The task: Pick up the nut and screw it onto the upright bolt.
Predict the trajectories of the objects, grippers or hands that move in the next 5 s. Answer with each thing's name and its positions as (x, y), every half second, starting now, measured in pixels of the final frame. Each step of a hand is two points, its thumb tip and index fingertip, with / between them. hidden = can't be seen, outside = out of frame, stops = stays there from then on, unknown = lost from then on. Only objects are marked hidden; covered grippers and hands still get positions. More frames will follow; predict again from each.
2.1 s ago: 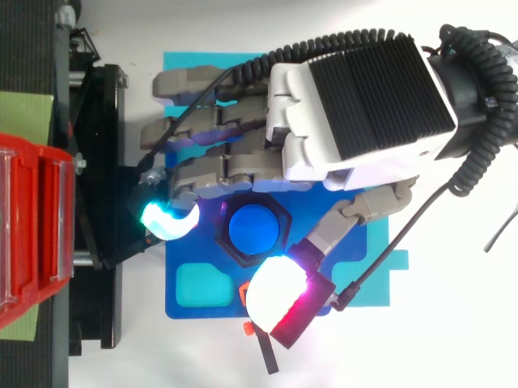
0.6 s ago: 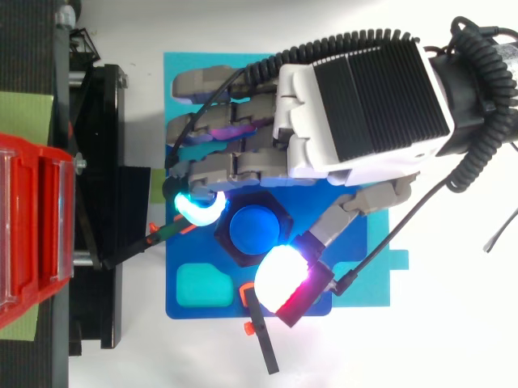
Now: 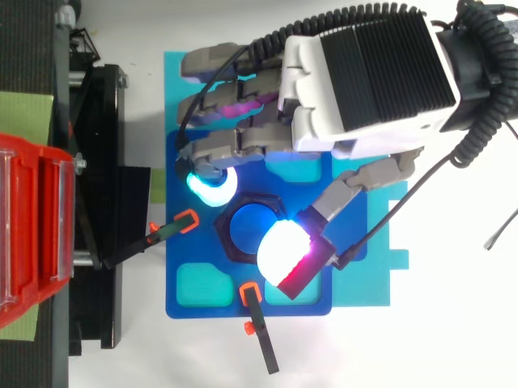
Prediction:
five-fingered robot hand: (275, 255)/(214, 195) (285, 233)/(247, 175) (289, 249)/(209, 176) (289, 268)/(175, 183) (277, 292)/(170, 209) (287, 290)/(194, 214) (291, 284)/(204, 212) (291, 280)/(209, 210) (292, 275)/(209, 207) (299, 259)/(217, 199) (305, 246)/(226, 191)

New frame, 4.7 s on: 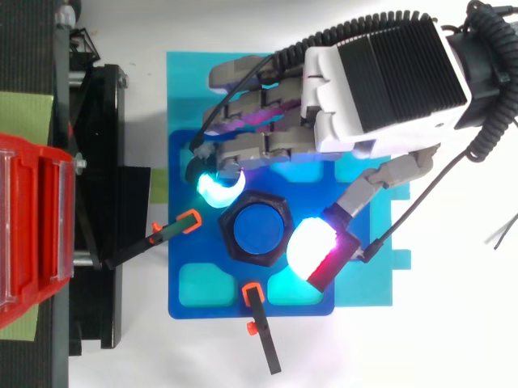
five-fingered robot hand: (303, 250)/(222, 196) (306, 243)/(229, 188) (305, 243)/(231, 187) (303, 243)/(233, 187) (304, 244)/(220, 188) (305, 242)/(209, 192) (331, 211)/(213, 155) (449, 147)/(310, 70) (467, 127)/(333, 60) (476, 90)/(356, 54) (481, 44)/(358, 42)

